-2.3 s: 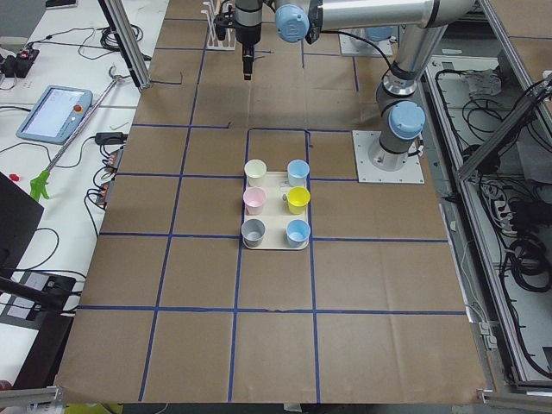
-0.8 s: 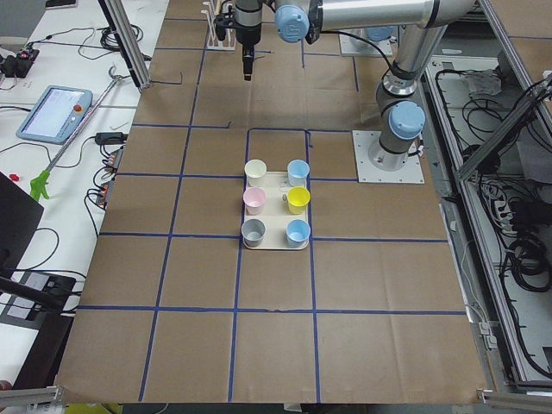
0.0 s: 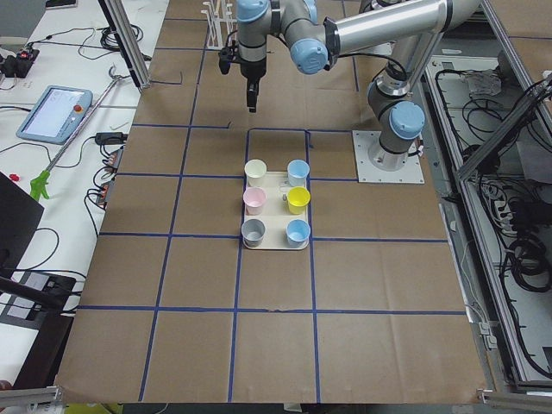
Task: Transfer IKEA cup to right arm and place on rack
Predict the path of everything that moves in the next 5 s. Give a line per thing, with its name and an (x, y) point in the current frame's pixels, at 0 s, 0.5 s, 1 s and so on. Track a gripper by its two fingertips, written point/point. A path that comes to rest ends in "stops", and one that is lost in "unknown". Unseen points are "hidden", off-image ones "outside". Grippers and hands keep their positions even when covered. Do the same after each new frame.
cream cup: (255, 173) (255, 173) (255, 173) (255, 173) (255, 173) (255, 174) (255, 176) (251, 170) (237, 146) (218, 115) (199, 83)
robot's left gripper: (253, 112)/(256, 93) (257, 141)/(260, 121) (252, 159)/(254, 139) (253, 168)/(255, 148) (255, 171)/(256, 151) (256, 171)/(257, 154) (257, 167)/(257, 165) (254, 165)/(254, 164) (240, 134)/(240, 133) (226, 103)/(226, 103) (204, 75)/(204, 74)
robot's right gripper: outside outside outside outside outside outside outside (266, 1)/outside (256, 2)/(267, 3) (247, 1)/(260, 9) (253, 5)/(263, 17)

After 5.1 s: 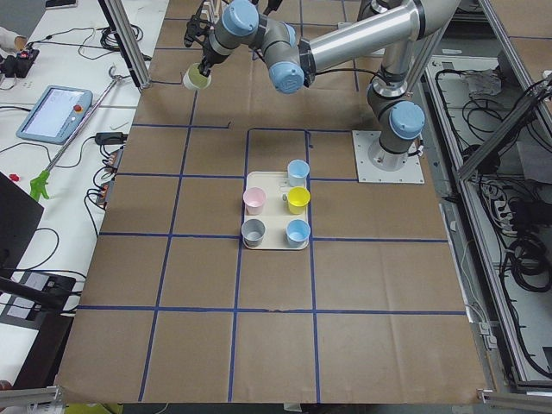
cream cup: (196, 78) (203, 61) (211, 50) (222, 42) (232, 34) (235, 31) stops
robot's left gripper: (202, 70)/(202, 69) (209, 52)/(209, 51) (223, 44)/(223, 44) (235, 37)/(236, 37) (243, 29)/(244, 29) stops
robot's right gripper: (253, 5)/(263, 17) (254, 5)/(265, 18) (254, 5)/(265, 18) (253, 4)/(264, 17) (250, 2)/(261, 15) (245, 9)/(257, 21) (240, 12)/(254, 26) (236, 18)/(250, 31) (230, 22)/(246, 34) (227, 23)/(242, 35) (226, 25)/(241, 37)

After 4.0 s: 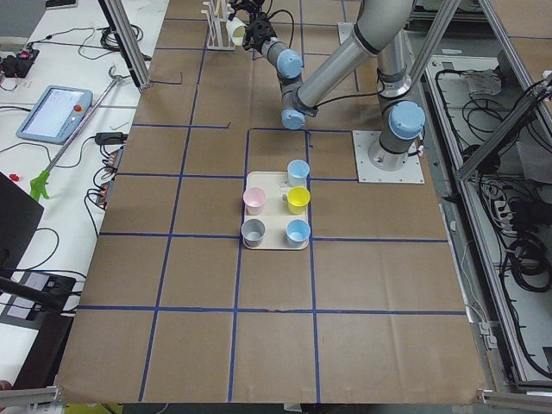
cream cup: (237, 31) (237, 32) (237, 32) (237, 33) (233, 29) (229, 25) (224, 21) (213, 12) (202, 4) hidden hidden
robot's left gripper: (246, 27)/(247, 27) (246, 27)/(246, 27) (246, 27)/(246, 27) (246, 28)/(246, 27) (240, 31)/(247, 25) (236, 38)/(252, 22) (229, 49)/(245, 31) (208, 67)/(220, 46) (185, 78)/(189, 56) (207, 77)/(207, 58) (250, 73)/(250, 55)
robot's right gripper: (231, 22)/(246, 34) (227, 23)/(243, 35) (226, 24)/(241, 36) (228, 29)/(239, 38) (228, 29)/(239, 38) (227, 28)/(238, 37) (214, 15)/(223, 24) outside outside outside (192, 1)/outside

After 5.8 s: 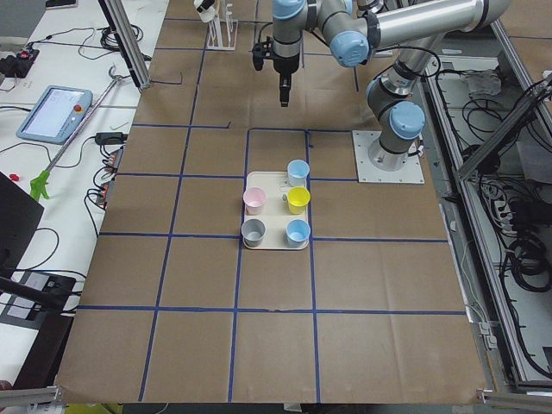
light blue cup: (298, 173) (298, 173) (298, 173) (298, 173) (298, 173) (296, 175) (292, 177) (263, 155) (226, 126) (196, 97) (183, 68)
robot's left gripper: (284, 106)/(285, 86) (300, 134)/(300, 113) (301, 154)/(301, 135) (299, 166)/(298, 148) (301, 171)/(300, 153) (302, 174)/(301, 160) (294, 169)/(294, 169) (273, 161)/(273, 160) (235, 133)/(235, 132) (197, 85)/(197, 84) (186, 55)/(187, 54)
robot's right gripper: (199, 10)/(201, 2) (198, 9)/outside (195, 4)/outside outside outside outside/(208, 7) outside/(222, 9) outside/(230, 13) stops

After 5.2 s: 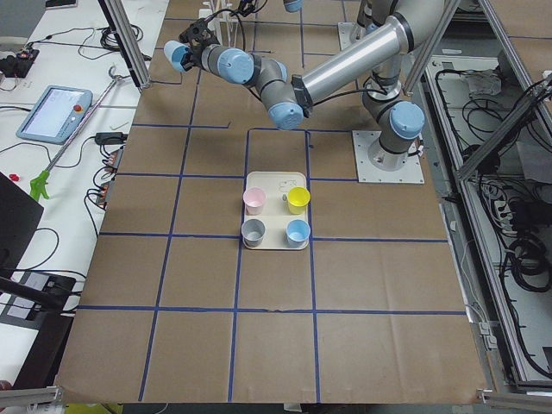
light blue cup: (177, 55) (192, 47) (204, 40) (213, 37) (219, 34) stops
robot's left gripper: (189, 51)/(189, 50) (202, 48)/(203, 48) (215, 35)/(216, 35) (224, 33)/(224, 32) (230, 34)/(231, 34) (230, 34)/(231, 34) (230, 33)/(231, 33) (229, 33)/(230, 33) (229, 33)/(230, 33) (229, 33)/(230, 32) (221, 37)/(234, 30)
robot's right gripper: outside/(230, 15) outside/(230, 18) (221, 4)/(231, 24) (221, 7)/(232, 27) (219, 13)/(230, 33) (216, 20)/(228, 39) (212, 25)/(224, 44) (209, 23)/(221, 42) (209, 25)/(220, 42) (210, 29)/(218, 42) (210, 29)/(219, 42)

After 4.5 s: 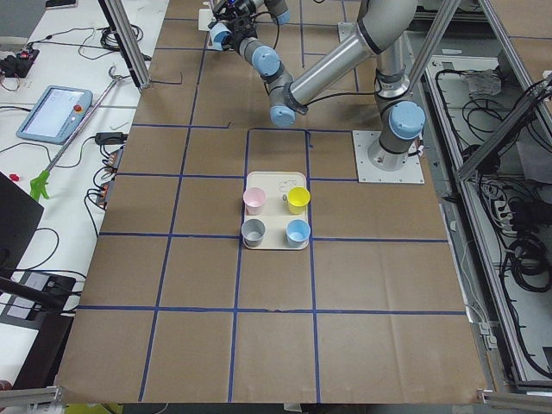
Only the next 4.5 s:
light blue cup: (221, 35) (220, 35) (219, 35) (216, 28) (208, 12) (202, 0) hidden hidden hidden (210, 3)
robot's left gripper: (229, 33)/(230, 32) (221, 37)/(234, 30) (214, 43)/(233, 32) (205, 63)/(224, 50) (190, 94)/(203, 77) (179, 93)/(188, 75) (208, 89)/(212, 71) (243, 78)/(245, 60) (250, 77)/(251, 59) (249, 77)/(251, 59)
robot's right gripper: (210, 29)/(218, 42) (210, 29)/(219, 42) (210, 29)/(218, 42) (206, 22)/(214, 35) (197, 4)/(201, 12) outside outside outside outside outside

